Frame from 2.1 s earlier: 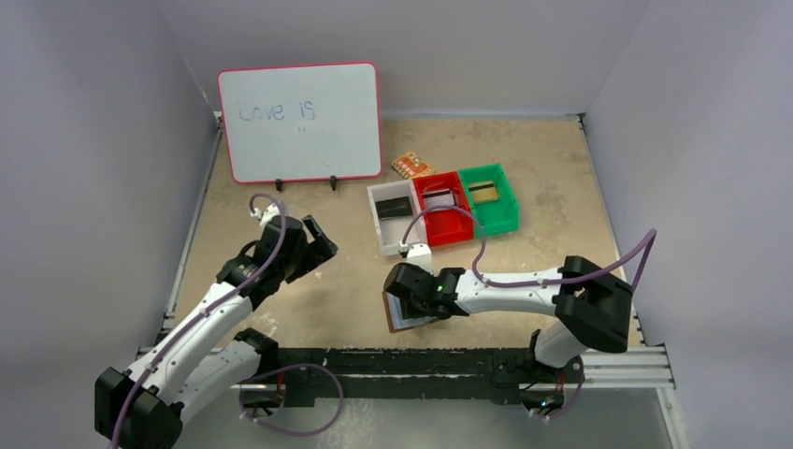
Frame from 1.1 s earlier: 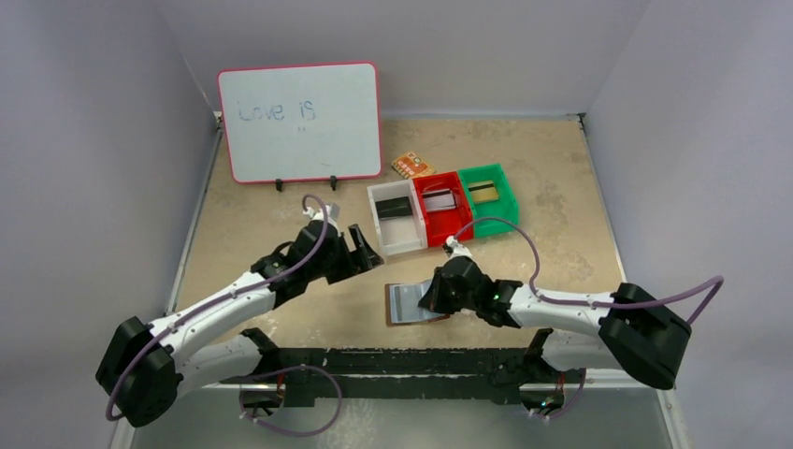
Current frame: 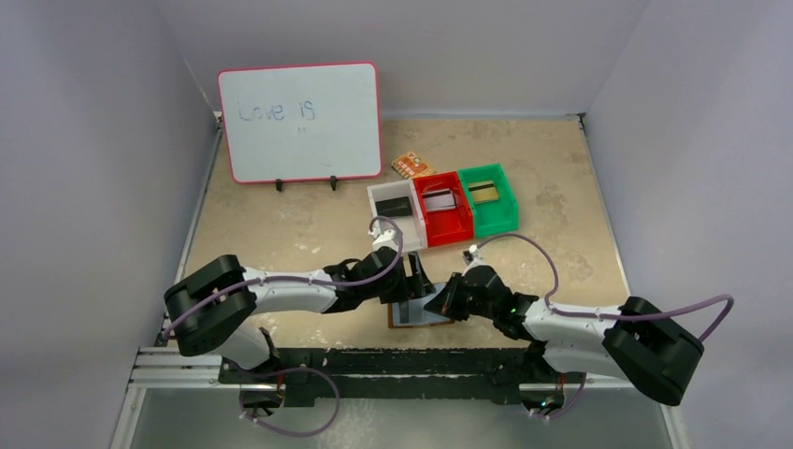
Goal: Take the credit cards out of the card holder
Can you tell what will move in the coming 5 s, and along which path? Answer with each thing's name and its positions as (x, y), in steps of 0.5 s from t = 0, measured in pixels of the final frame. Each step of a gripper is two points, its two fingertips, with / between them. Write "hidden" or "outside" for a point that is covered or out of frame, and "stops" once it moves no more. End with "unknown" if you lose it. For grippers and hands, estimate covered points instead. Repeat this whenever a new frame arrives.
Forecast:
robot's left gripper: (412, 294)/(434, 289) (424, 292)/(442, 288) (433, 297)/(448, 295) (441, 304)/(454, 302) (435, 291)/(449, 290) (404, 274)/(422, 270) (369, 288)/(390, 282) (387, 294)/(406, 289) (395, 295)/(409, 292) (396, 294)/(410, 291) (404, 300)/(413, 298)
robot's right gripper: (426, 307)/(426, 307) (431, 303)/(435, 305) (453, 298)/(457, 300) (465, 293)/(468, 295) (462, 286)/(466, 288) (444, 283)/(448, 284) (420, 292)/(426, 293) (419, 297)/(425, 298) stops

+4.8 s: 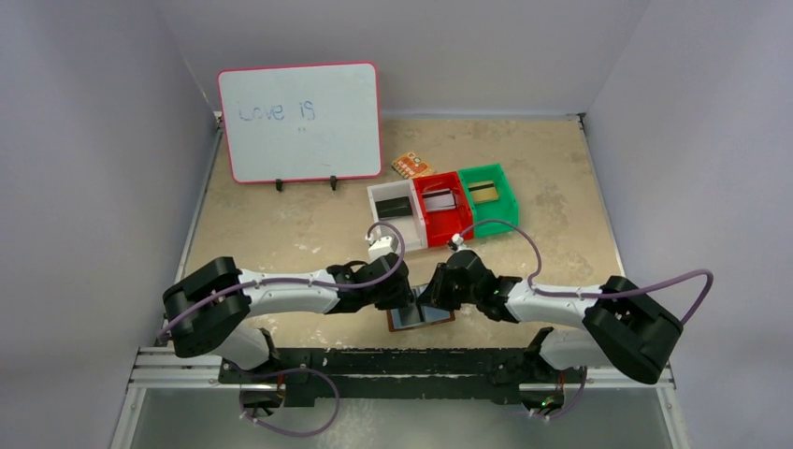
black credit card: (410, 308) (410, 308) (413, 307) (416, 307) (418, 306) (419, 306) stops
robot's right gripper: (418, 301)/(421, 302) (417, 302)/(421, 303) (418, 302)/(420, 303) (422, 301)/(422, 301) (427, 301)/(427, 301) (431, 301)/(431, 301) (431, 301)/(431, 301) (431, 300)/(431, 300) (434, 299)/(434, 300) (439, 299)/(439, 299) (441, 299)/(441, 299)

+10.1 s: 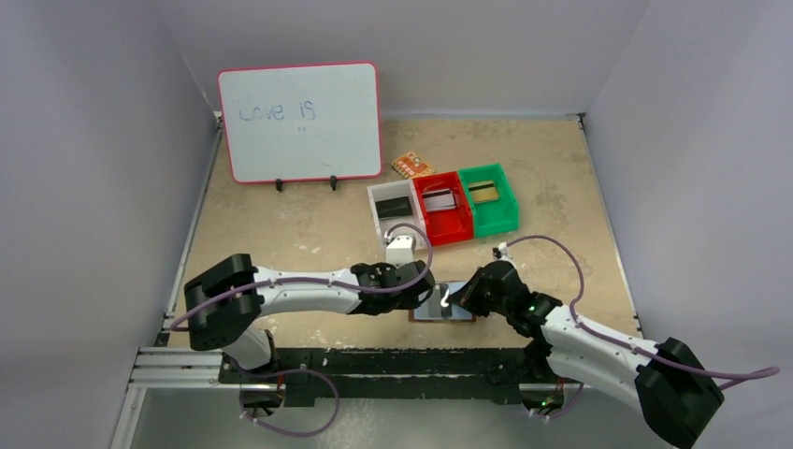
black credit card: (439, 300) (439, 300) (439, 300) (440, 300) (441, 300) (446, 298) (442, 299) (441, 299) (443, 296) (449, 284) (448, 280)
robot's left gripper: (410, 296)/(416, 296) (427, 301)/(431, 301) (428, 302)/(429, 302) (428, 303)/(428, 303) (428, 302)/(428, 302) (428, 302)/(428, 302) (428, 302)/(428, 302) (429, 302)/(429, 302) (429, 302)/(429, 302) (426, 300)/(428, 300) (406, 272)/(422, 269)
robot's right gripper: (450, 298)/(450, 298) (450, 298)/(450, 298) (445, 298)/(449, 300) (443, 297)/(447, 300) (447, 298)/(447, 298) (456, 296)/(456, 296) (446, 296)/(449, 298) (442, 295)/(447, 298) (447, 294)/(447, 294) (460, 278)/(460, 278) (456, 276)/(456, 276)

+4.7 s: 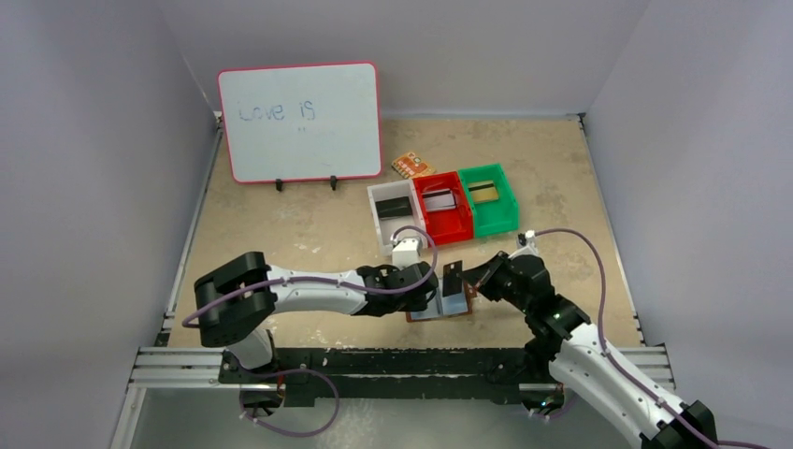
black credit card: (452, 278) (442, 282) (425, 286) (412, 286) (411, 288) stops
robot's left gripper: (419, 299)/(425, 299) (390, 254)/(406, 250) (395, 254)/(409, 255) (403, 266)/(411, 270) (403, 275)/(404, 276) (399, 279)/(402, 282) stops
robot's right gripper: (461, 274)/(461, 274) (450, 275)/(450, 275) (431, 279)/(431, 279) (418, 275)/(418, 275) (416, 281)/(416, 281) (413, 280)/(413, 280) (412, 280)/(412, 278) (409, 284)/(408, 265) (409, 290)/(408, 278) (408, 289)/(407, 285) (408, 289)/(408, 289)

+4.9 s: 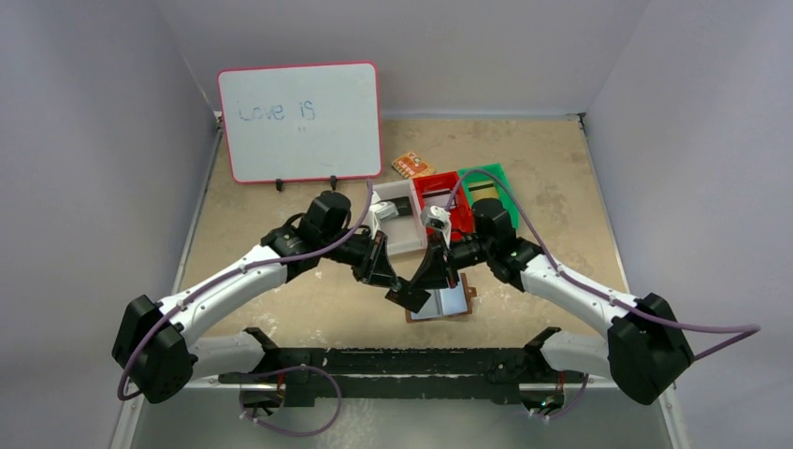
black credit card: (408, 295) (404, 266) (399, 237) (395, 208) hidden hidden hidden hidden hidden hidden (393, 208)
robot's left gripper: (401, 286)/(401, 286) (378, 257)/(392, 262) (288, 228)/(315, 220) (264, 244)/(291, 229) stops
robot's right gripper: (408, 289)/(408, 289) (410, 270)/(410, 270) (424, 215)/(424, 215) (403, 193)/(403, 193) (394, 195)/(394, 195) (390, 198)/(390, 198) (387, 199)/(387, 199) (389, 206)/(389, 199) (387, 213)/(387, 201) (384, 206)/(387, 193) (390, 207)/(393, 205)

